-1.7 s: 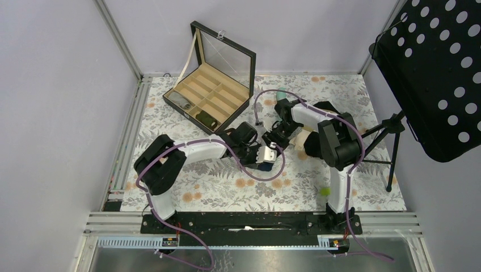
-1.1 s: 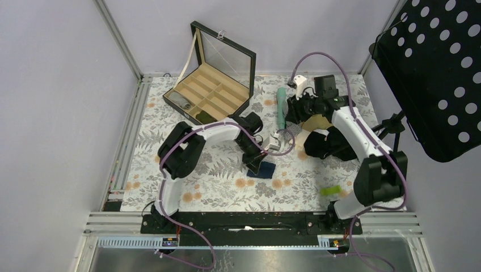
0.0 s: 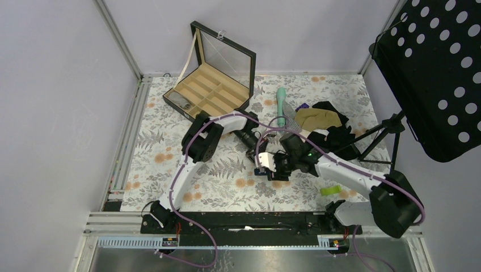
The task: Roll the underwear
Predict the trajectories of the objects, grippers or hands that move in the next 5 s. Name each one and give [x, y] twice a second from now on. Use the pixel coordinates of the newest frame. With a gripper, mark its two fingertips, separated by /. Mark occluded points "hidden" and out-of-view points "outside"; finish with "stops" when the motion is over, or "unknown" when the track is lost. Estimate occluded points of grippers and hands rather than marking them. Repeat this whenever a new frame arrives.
navy blue underwear: [266, 170] [266, 169] [265, 164] [265, 160] [265, 160] [264, 160] [259, 162] [259, 163] stops
robot's left gripper: [265, 169]/[265, 169] [259, 164]/[261, 163] [225, 130]/[230, 138] [248, 153]/[249, 167] [264, 153]/[262, 167] [264, 159]/[264, 160] [255, 161]/[255, 163] [258, 163]/[258, 164] [260, 167]/[261, 167] [259, 168]/[260, 168] [236, 147]/[241, 151]
robot's right gripper: [271, 178]/[270, 165] [268, 171]/[267, 168] [267, 164]/[266, 161] [266, 162]/[267, 160] [266, 162]/[266, 160] [267, 162]/[268, 159] [279, 122]/[291, 110] [297, 142]/[312, 130] [276, 168]/[276, 161] [266, 174]/[263, 165] [263, 169]/[262, 167]

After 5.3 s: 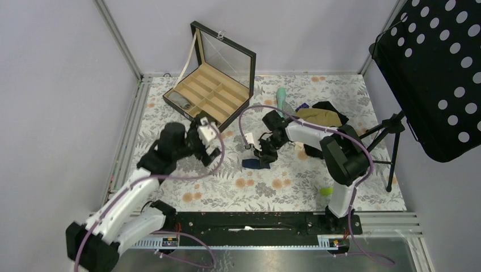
navy blue underwear: [256, 164] [256, 164] [256, 164] [256, 164] hidden hidden [262, 153] [255, 122] hidden hidden [217, 114]
robot's left gripper: [210, 132]/[222, 152] [243, 156]/[243, 173] [253, 151]/[253, 166] [255, 156]/[254, 170] [258, 158]/[257, 171] [258, 161]/[257, 165] [259, 157]/[259, 162] [251, 120]/[251, 125] [220, 95]/[219, 100] [219, 107]/[217, 110] [216, 116]/[214, 119]
robot's right gripper: [261, 165]/[261, 163] [260, 164]/[260, 163] [261, 164]/[261, 163] [261, 164]/[261, 163] [261, 164]/[261, 163] [261, 164]/[262, 162] [285, 127]/[296, 112] [289, 139]/[302, 128] [289, 148]/[300, 136] [292, 158]/[303, 145] [292, 161]/[303, 149]

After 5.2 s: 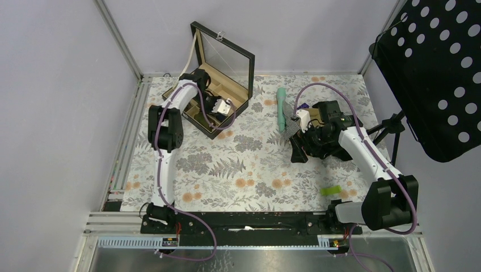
black boxer briefs with white trim: [320, 144] [320, 144] [320, 144] [320, 144] [320, 144] [320, 144] [320, 144] [320, 144] [322, 141] [308, 142] [268, 152]
robot's left gripper: [217, 112]/[216, 116] [217, 110]/[215, 116] [215, 102]/[213, 110] [211, 106]/[209, 116] [210, 89]/[217, 100] [208, 132]/[224, 133] [208, 129]/[224, 128] [218, 128]/[228, 127] [220, 126]/[229, 126] [220, 110]/[229, 112] [213, 110]/[223, 114]
robot's right gripper: [292, 161]/[302, 149] [292, 161]/[303, 149] [292, 161]/[302, 149] [292, 160]/[303, 148] [297, 140]/[314, 130] [308, 137]/[325, 133] [318, 132]/[332, 133] [321, 133]/[329, 135] [326, 121]/[326, 121] [307, 126]/[307, 126] [270, 119]/[270, 119]

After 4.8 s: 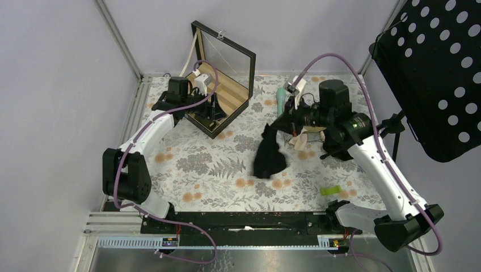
black boxer briefs with white trim: [271, 152] [263, 154] [260, 155] [260, 155] [259, 155] [255, 156] [250, 159] [255, 167] [260, 167] stops
robot's left gripper: [216, 111]/[226, 115] [210, 109]/[221, 114] [217, 146]/[220, 159] [226, 153]/[220, 166] [228, 159]/[222, 167] [223, 163]/[223, 164] [220, 159]/[220, 159] [222, 150]/[222, 150] [231, 145]/[231, 145] stops
robot's right gripper: [271, 124]/[271, 124] [288, 143]/[293, 142] [286, 156]/[290, 149] [282, 164]/[284, 157] [279, 169]/[282, 160] [269, 181]/[267, 166] [262, 166]/[262, 166] [268, 167]/[268, 167] [275, 140]/[280, 136] [280, 162]/[283, 156] [280, 165]/[282, 159]

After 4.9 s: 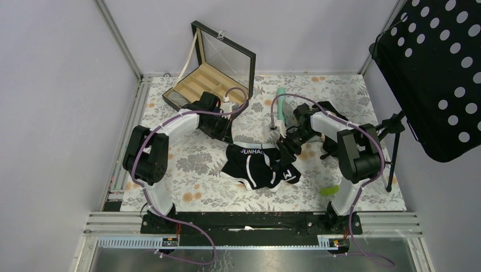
black boxer briefs with white trim: [260, 167] [257, 160] [254, 153] [252, 154] [249, 160] [247, 167] [247, 167] [248, 166] [245, 168] stops
robot's left gripper: [232, 143]/[233, 143] [233, 142]/[233, 142] [223, 137]/[223, 137] [212, 117]/[213, 118] [212, 153]/[212, 153] [214, 139]/[217, 140] [206, 136]/[213, 140] [209, 161]/[213, 166] [203, 172]/[205, 176] [196, 142]/[208, 155] [194, 135]/[206, 138]
robot's right gripper: [281, 166]/[283, 160] [279, 164]/[279, 163] [284, 139]/[284, 139] [291, 124]/[291, 124] [288, 166]/[288, 166] [279, 144]/[280, 144] [278, 128]/[284, 125] [279, 159]/[280, 159] [279, 169]/[280, 168] [271, 149]/[275, 143] [270, 139]/[280, 129]

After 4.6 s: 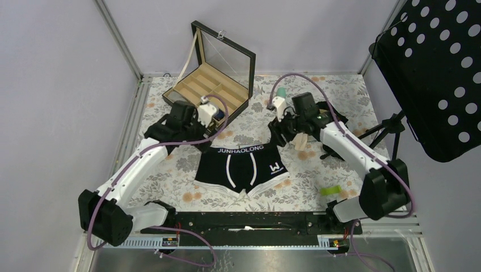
black boxer briefs with white trim: [242, 169] [242, 169] [242, 169] [242, 169] [242, 169] [242, 169] [242, 169] [242, 169] [241, 169] [226, 174] [223, 172]
robot's left gripper: [194, 130]/[211, 144] [195, 139]/[205, 140] [200, 146]/[206, 146] [202, 147]/[205, 147] [206, 148]/[206, 148] [206, 150]/[206, 150] [205, 150]/[205, 150] [204, 150]/[204, 150] [204, 150]/[204, 150] [198, 147]/[198, 147] [202, 131]/[202, 131]
robot's right gripper: [270, 142]/[278, 133] [272, 140]/[281, 129] [275, 142]/[286, 126] [271, 144]/[278, 130] [267, 149]/[271, 135] [221, 168]/[219, 158] [198, 183]/[196, 174] [195, 189]/[194, 182] [195, 189]/[194, 183] [179, 185]/[179, 185] [191, 175]/[191, 175]

